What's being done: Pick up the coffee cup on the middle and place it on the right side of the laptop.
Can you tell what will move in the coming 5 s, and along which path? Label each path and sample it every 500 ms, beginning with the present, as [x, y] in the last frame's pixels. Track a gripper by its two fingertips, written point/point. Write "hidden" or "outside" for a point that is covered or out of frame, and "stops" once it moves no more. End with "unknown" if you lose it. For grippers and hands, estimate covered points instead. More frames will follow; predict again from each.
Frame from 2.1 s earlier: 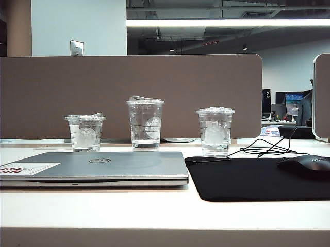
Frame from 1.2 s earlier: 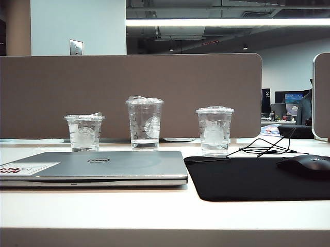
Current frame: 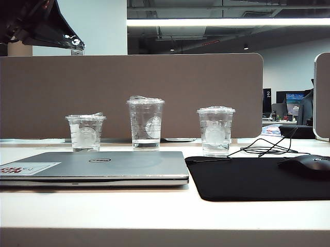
tall clear plastic coffee cup: [145, 124] [145, 124] [145, 124] [145, 124] [145, 124] [144, 124] [141, 123] [139, 123] stops
robot's right gripper: outside [259, 5]/[259, 6] [209, 37]/[215, 47] [161, 70]/[172, 81] [152, 94]/[169, 103] [145, 112]/[164, 118] [141, 122]/[162, 127] [134, 124]/[156, 128] [131, 124]/[154, 128] [130, 126]/[153, 131] [129, 128]/[152, 134]

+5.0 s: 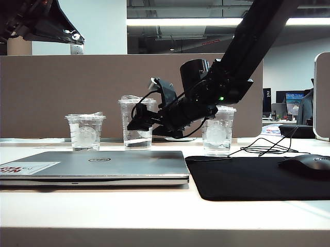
tall clear plastic coffee cup: [137, 123] [135, 123] [135, 123] [135, 123] [134, 123] [134, 123] [134, 123] [134, 123] [134, 122] [132, 117] [131, 108]
robot's right gripper: [129, 128]/[152, 134] [127, 128]/[150, 134] [127, 129]/[150, 134] [126, 127]/[150, 132] [125, 126]/[149, 131] [125, 126]/[148, 131] [127, 126]/[147, 131] [126, 126]/[147, 131] [127, 126]/[144, 130] [126, 115]/[143, 120] [127, 107]/[142, 113]

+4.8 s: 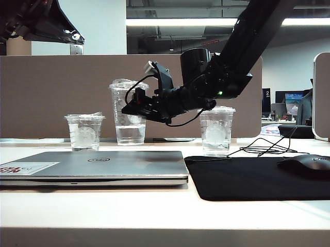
tall clear plastic coffee cup: [129, 112] [132, 102] [140, 96] [155, 90] [165, 94] [182, 101] [201, 111] [216, 121] [217, 125] [214, 129] [213, 130]
robot's right gripper: [125, 110]/[140, 116] [130, 99]/[143, 106] [136, 95]/[150, 102] [153, 87]/[167, 95] [162, 92]/[176, 100] [177, 96]/[192, 106] [199, 107]/[216, 117] [210, 119]/[228, 127] [211, 124]/[230, 129] [208, 130]/[229, 135] [205, 126]/[232, 133]

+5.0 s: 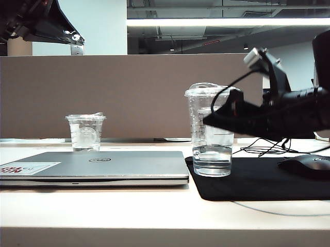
robot's left gripper: [84, 44]/[84, 44] [84, 42]/[84, 42] [76, 38]/[76, 38] [54, 32]/[54, 32] [13, 37]/[13, 37] outside outside outside outside stops
robot's right gripper: [206, 123]/[233, 131] [213, 104]/[242, 114] [232, 90]/[262, 101] [271, 56]/[286, 65] [295, 35]/[295, 35] [303, 5]/[303, 5] outside outside outside outside outside

